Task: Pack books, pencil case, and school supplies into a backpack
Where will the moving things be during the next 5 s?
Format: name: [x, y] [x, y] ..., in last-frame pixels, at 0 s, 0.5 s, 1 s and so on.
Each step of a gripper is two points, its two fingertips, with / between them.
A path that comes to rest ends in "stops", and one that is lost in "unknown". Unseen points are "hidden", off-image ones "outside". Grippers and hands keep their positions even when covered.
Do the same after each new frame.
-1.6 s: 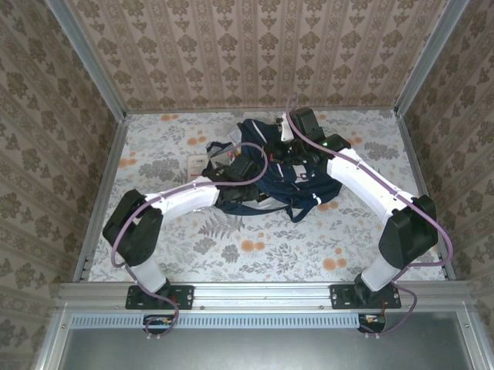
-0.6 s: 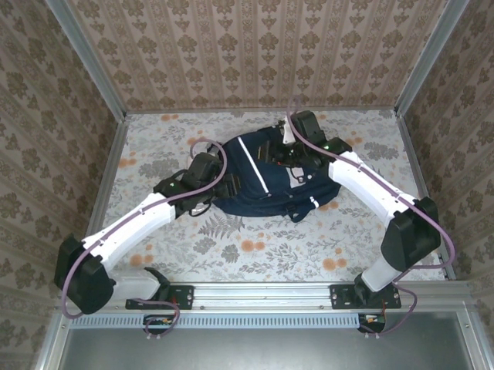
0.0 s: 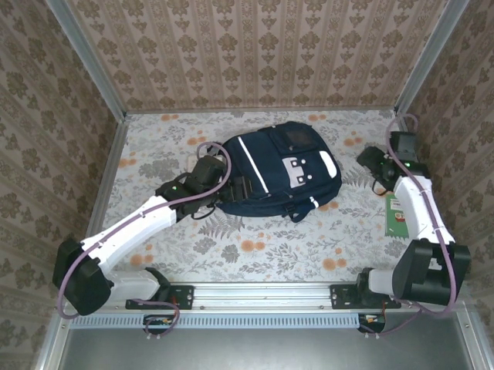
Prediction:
navy backpack: [276, 170] [276, 170] [275, 171] [267, 172] [251, 172] stops
green book: [399, 216] [397, 218] [386, 220] [345, 224] [330, 230] [324, 237] [308, 243] [299, 244] [299, 244] [289, 251] [289, 251]
clear plastic pouch with label: [200, 181] [200, 181] [200, 181] [195, 178] [180, 172] stops
left gripper: [252, 193]/[249, 179] [248, 193]/[244, 179] [244, 193]/[241, 180] [244, 196]/[241, 183] [250, 203]/[248, 189] [261, 213]/[259, 200] [268, 216]/[266, 203] [265, 216]/[263, 203] [260, 217]/[259, 203] [260, 217]/[259, 203] [271, 220]/[269, 208]
right gripper: [357, 161]/[366, 149] [368, 174]/[377, 177] [366, 187]/[379, 203] [325, 193]/[346, 217] [326, 198]/[347, 217] [324, 215]/[342, 233] [297, 218]/[316, 232] [292, 216]/[310, 228] [303, 217]/[321, 229] [272, 224]/[292, 231] [285, 229]/[306, 235]

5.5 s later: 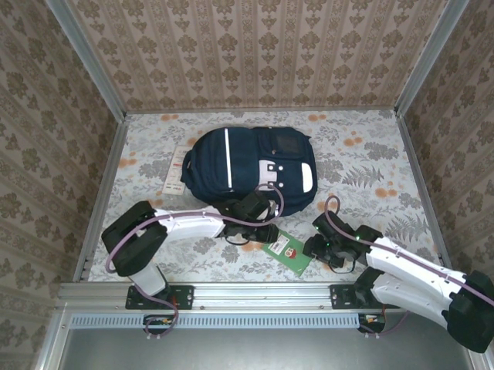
green book: [289, 251] [288, 251] [287, 251] [284, 251] [282, 246] [279, 241] [279, 234] [280, 234] [278, 215] [275, 191] [266, 175]
left gripper: [276, 241]/[279, 230] [275, 242]/[278, 231] [274, 243]/[278, 232] [272, 245]/[276, 234] [269, 241]/[272, 230] [266, 237]/[269, 227] [267, 235]/[269, 224] [271, 238]/[274, 226] [264, 219]/[264, 207] [253, 194]/[250, 183] [243, 185]/[246, 170]
right gripper: [304, 252]/[324, 264] [302, 254]/[322, 267] [299, 255]/[319, 268] [295, 255]/[315, 265] [295, 248]/[313, 260] [294, 241]/[311, 256] [287, 230]/[300, 240] [283, 229]/[294, 237] [285, 210]/[295, 221] [287, 186]/[297, 201] [280, 170]/[291, 186]

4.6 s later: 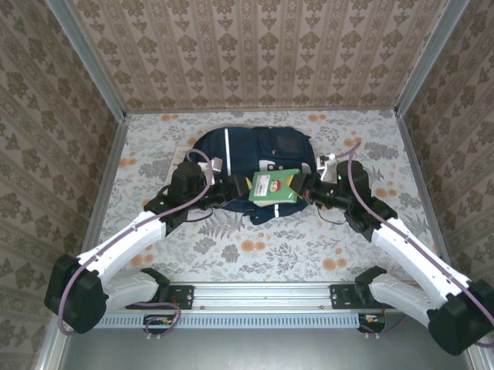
navy backpack: [251, 172] [251, 172] [251, 172] [251, 172] [251, 172] [251, 172] [251, 172] [253, 173] [257, 181] stops
green book: [275, 187] [264, 172] [254, 158] [249, 160] [193, 160] [169, 170] [165, 172] [170, 179] [196, 179] [202, 168] hidden
left gripper: [251, 189]/[248, 178] [242, 184]/[246, 168] [232, 180]/[244, 158] [227, 178]/[239, 160] [179, 171]/[186, 160] [160, 177]/[164, 169] [157, 180]/[160, 173] [161, 188]/[165, 181] [187, 188]/[190, 180] [203, 177]/[204, 170] [223, 176]/[222, 168]
right gripper: [288, 181]/[298, 197] [278, 167]/[290, 183] [269, 153]/[282, 170] [264, 154]/[279, 174] [251, 153]/[271, 168] [215, 160]/[218, 173] [205, 162]/[210, 176] [223, 164]/[226, 171] [243, 161]/[244, 167] stops

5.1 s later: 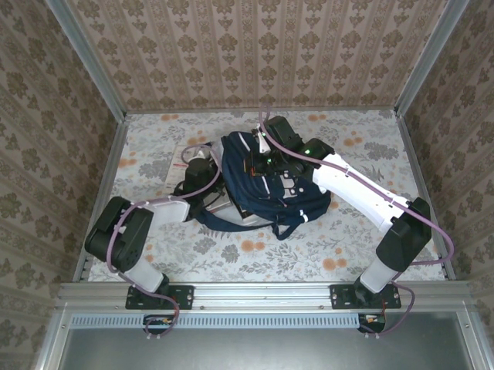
left gripper: [227, 177]/[225, 169] [230, 181]/[227, 170] [202, 168]/[197, 156] [189, 169]/[184, 156] [186, 176]/[184, 165] [179, 183]/[178, 173] [174, 171]/[170, 160] [177, 172]/[173, 160] [180, 173]/[177, 161] [179, 171]/[176, 158] [178, 169]/[174, 155]

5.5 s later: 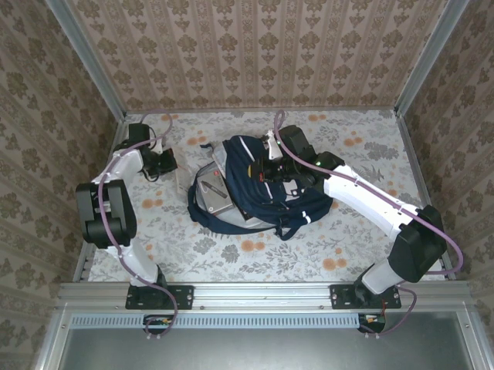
clear plastic pouch with label: [183, 177] [182, 179] [181, 181] [180, 183] [180, 183] [179, 183] [178, 183] [178, 183] [178, 183] stops
left gripper: [176, 167]/[172, 151] [175, 170]/[179, 159] [175, 173]/[186, 167] [176, 176]/[193, 174] [180, 176]/[196, 174] [177, 175]/[193, 174] [173, 172]/[190, 171] [174, 168]/[192, 167] [172, 168]/[190, 167] [171, 167]/[188, 167] [171, 167]/[182, 166]

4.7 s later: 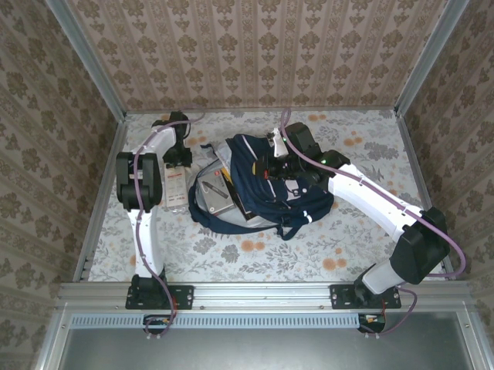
clear plastic pouch with label: [177, 184] [173, 185] [181, 180] [209, 177] [234, 164] [238, 165] [242, 166] stops
left gripper: [170, 167]/[188, 166] [171, 166]/[178, 166] [169, 159]/[174, 157] [200, 158]/[197, 151] [226, 157]/[221, 147] [234, 169]/[228, 158] [243, 181]/[235, 170] [242, 187]/[238, 174] [229, 184]/[236, 166] [215, 180]/[234, 159] [214, 177]/[234, 156]
right gripper: [254, 165]/[255, 171] [254, 165]/[255, 171] [256, 163]/[256, 169] [262, 155]/[262, 162] stops

